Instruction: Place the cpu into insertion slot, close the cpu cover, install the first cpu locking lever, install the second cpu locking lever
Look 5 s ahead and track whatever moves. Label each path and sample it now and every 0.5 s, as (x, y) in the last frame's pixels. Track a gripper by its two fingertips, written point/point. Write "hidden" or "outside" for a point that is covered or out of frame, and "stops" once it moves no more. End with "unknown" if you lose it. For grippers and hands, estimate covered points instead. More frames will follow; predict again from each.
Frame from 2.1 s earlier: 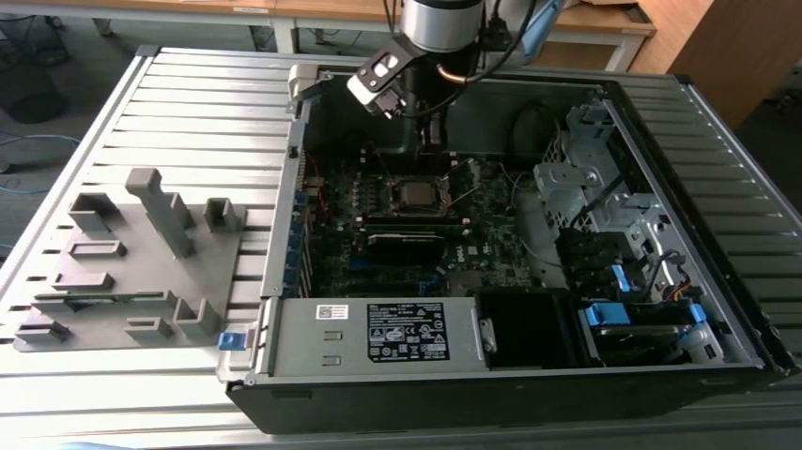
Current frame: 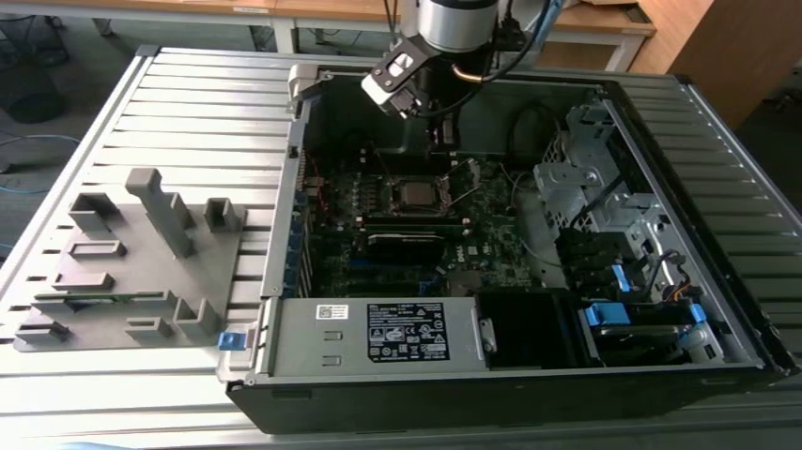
gripper: (436, 160)/(436, 160) (442, 160)/(442, 160) (448, 160)/(448, 160) (455, 160)/(455, 160) (462, 160)/(462, 160) (468, 160)/(468, 160) (474, 160)/(474, 160) (480, 160)/(480, 160) (487, 160)/(487, 160) stops

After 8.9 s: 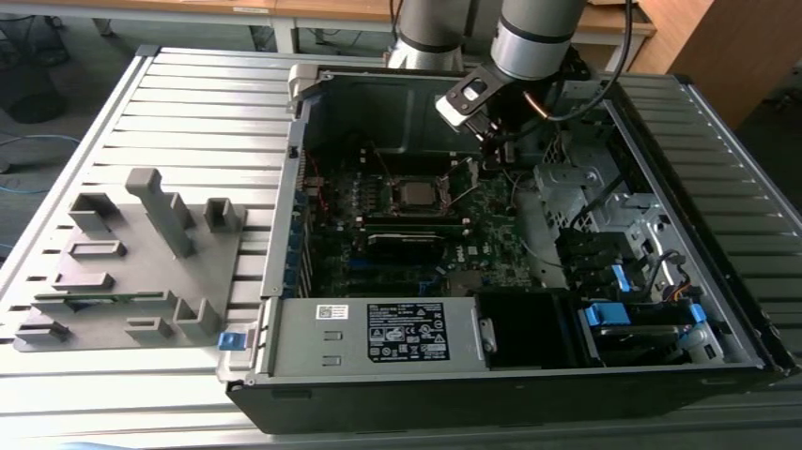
gripper: (484, 172)/(484, 172) (483, 172)/(483, 172) (482, 172)/(482, 172) (481, 172)/(481, 172) (481, 172)/(481, 172) (479, 172)/(479, 172) (477, 172)/(477, 172) (473, 173)/(473, 173) (469, 173)/(469, 173) (465, 173)/(465, 173) (460, 174)/(460, 174)

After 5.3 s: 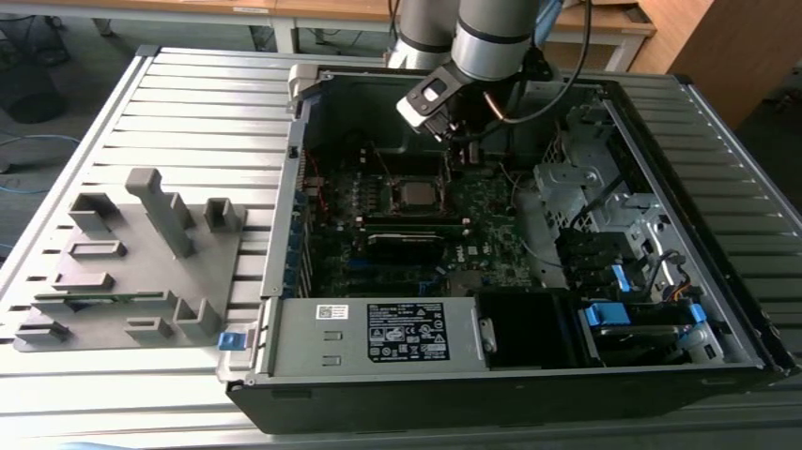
metal CPU socket cover: (445, 176) (428, 187) (417, 194) stops
gripper: (457, 174)/(457, 174) (452, 174)/(452, 174) (451, 174)/(451, 174) (451, 174)/(451, 174) (451, 174)/(451, 174) (450, 174)/(450, 174) (449, 174)/(449, 174) (449, 174)/(449, 174) (444, 175)/(444, 175) stops

